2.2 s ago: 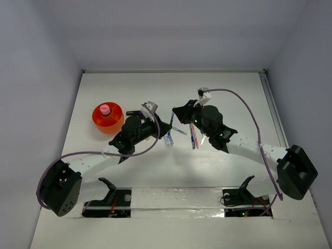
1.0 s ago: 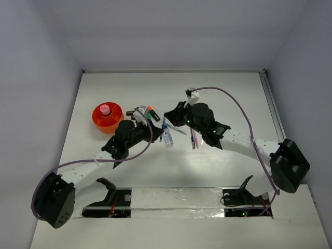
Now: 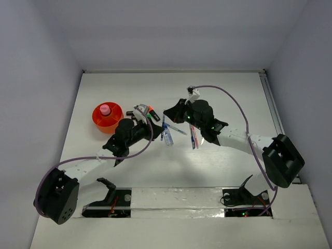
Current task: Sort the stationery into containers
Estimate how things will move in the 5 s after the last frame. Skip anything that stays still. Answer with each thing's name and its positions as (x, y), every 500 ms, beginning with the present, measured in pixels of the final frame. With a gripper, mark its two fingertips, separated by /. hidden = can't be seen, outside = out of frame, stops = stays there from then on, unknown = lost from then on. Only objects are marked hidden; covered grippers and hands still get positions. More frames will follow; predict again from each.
dark blue pen with clear end: (163, 127) (161, 131) (151, 121) (126, 103) (119, 104) (119, 110) hidden (117, 110) stops
clear bottle with blue cap: (168, 135) (168, 135) (168, 135) (168, 135) (168, 135) (168, 135) (168, 135) (168, 135) (168, 135) (167, 135) (160, 136)
left gripper: (164, 128)/(162, 131) (165, 120)/(161, 127) (131, 106)/(143, 109) (125, 105)/(136, 107) (124, 106)/(135, 108) (130, 107)/(140, 109) (147, 107)/(154, 109) (175, 128)/(182, 129) (177, 130)/(185, 130) (175, 130)/(183, 129) (174, 129)/(180, 127)
right gripper: (163, 112)/(164, 114) (162, 115)/(163, 117) (153, 106)/(154, 108) (127, 88)/(128, 90) (118, 90)/(121, 95) (126, 97)/(131, 103) (157, 97)/(162, 104) (194, 113)/(198, 121) (198, 123)/(203, 131) (196, 125)/(201, 133) (194, 127)/(200, 134)

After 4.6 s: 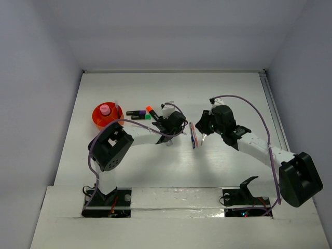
light blue clear pen: (175, 129) (177, 127) (176, 126) (178, 125) (175, 121) (156, 108) hidden hidden hidden hidden (115, 108)
clear bottle with blue cap: (167, 135) (158, 137) (154, 138) stops
left gripper: (174, 130)/(182, 129) (174, 128)/(180, 127) (175, 127)/(178, 126) (175, 123)/(178, 122) (173, 118)/(176, 118) (154, 104)/(158, 103) (132, 95)/(135, 93) (118, 97)/(121, 96) (113, 100)/(116, 99) (111, 100)/(115, 100) (112, 99)/(118, 100)

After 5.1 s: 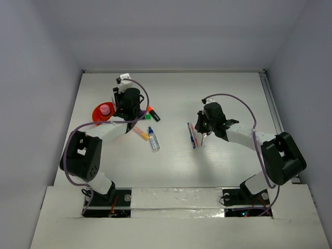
blue ballpoint pen: (191, 135) (191, 135) (191, 135) (191, 135) (191, 135) (187, 136) (181, 135) hidden hidden hidden hidden
pink-red pen: (195, 135) (195, 135) (196, 135) (198, 134) (205, 132) (209, 132) stops
left gripper: (113, 99)/(120, 100) (155, 118)/(163, 118) (172, 128)/(180, 128) (182, 133)/(188, 132) (186, 130)/(193, 128) (186, 132)/(189, 132) (180, 132)/(183, 132) (114, 89)/(117, 89) (113, 94)/(116, 94) (112, 98)/(117, 98) (109, 98)/(118, 99)
right gripper: (195, 128)/(200, 133) (192, 129)/(198, 132) (193, 127)/(198, 128) (195, 124)/(198, 124) (204, 122)/(207, 123) (209, 122)/(211, 123) (209, 117)/(212, 119) (206, 117)/(209, 119) stops

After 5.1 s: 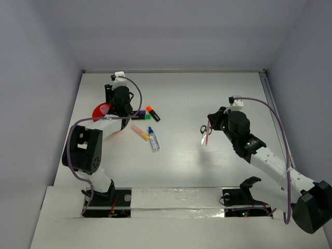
pink-red pen: (208, 131) (199, 130) (153, 114) (127, 105) (120, 104) (119, 107) stops
left gripper: (109, 98)/(118, 99) (108, 80)/(119, 79) (93, 93)/(98, 92) (100, 108)/(105, 107) (101, 111)/(107, 110) (102, 111)/(108, 110) (119, 119)/(126, 118) (146, 134)/(156, 133) (148, 137)/(157, 136) (150, 136)/(159, 134) (153, 134)/(160, 133)
right gripper: (208, 116)/(210, 118) (198, 115)/(200, 117) (149, 100)/(150, 102) (124, 89)/(126, 91) (116, 93)/(120, 97) (112, 101)/(121, 109) (140, 102)/(148, 112) (181, 103)/(187, 113) (184, 106)/(189, 115) stops

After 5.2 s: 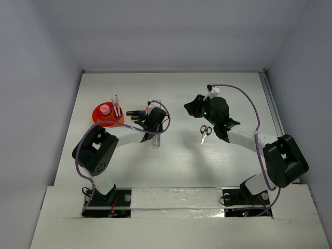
clear bottle with blue cap: (157, 136) hidden hidden hidden (114, 107) (125, 114) (131, 115) (136, 114) (139, 115) (140, 116) (133, 118)
left gripper: (154, 133)/(160, 132) (133, 120)/(140, 118) (114, 107)/(121, 105) (106, 105)/(114, 102) (109, 105)/(115, 102) (119, 110)/(125, 107) (126, 113)/(131, 111) (132, 116)/(137, 114) (136, 117)/(142, 115) (138, 117)/(144, 115) (131, 120)/(135, 116)
right gripper: (184, 105)/(190, 115) (184, 107)/(190, 116) (185, 108)/(191, 117) (169, 110)/(172, 119) (145, 116)/(142, 123) (135, 122)/(131, 130) (135, 124)/(131, 132) (139, 124)/(137, 131) (141, 125)/(140, 131) (142, 126)/(141, 133) (147, 128)/(147, 135)

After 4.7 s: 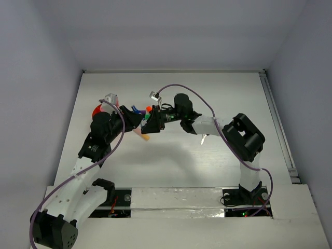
dark blue pen with clear end: hidden (117, 110) (117, 110) (117, 110) (117, 110) (116, 108) (113, 107) hidden (103, 105) stops
light blue clear pen: hidden (115, 108) (115, 108) (115, 108) (115, 108) (113, 108) (111, 107) (106, 107) (103, 107) stops
blue ballpoint pen: (118, 106) (118, 106) (118, 106) (118, 106) (118, 106) (117, 106) (115, 104) (109, 103) (105, 103) stops
pink-red pen: (118, 107) (118, 107) (118, 107) (118, 107) (118, 107) (117, 107) (115, 105) (110, 104) (107, 104) stops
clear bottle with blue cap: (140, 116) (130, 119) hidden hidden hidden hidden hidden hidden hidden (116, 114) (116, 114)
left gripper: (138, 117)/(144, 115) (127, 121)/(131, 116) (106, 122)/(111, 117) (97, 122)/(103, 117) (100, 123)/(105, 118) (100, 126)/(106, 121) (104, 128)/(110, 123) (110, 123)/(116, 118) (112, 117)/(120, 111) (127, 106)/(136, 105) (162, 114)/(171, 115)
right gripper: (142, 126)/(141, 133) (149, 128)/(149, 136) (159, 122)/(159, 128) (161, 123)/(162, 127) (161, 125)/(162, 128) (161, 125)/(162, 129) (161, 126)/(162, 129) (161, 126)/(162, 129) (161, 126)/(162, 129) (162, 123)/(163, 126) (193, 112)/(195, 119)

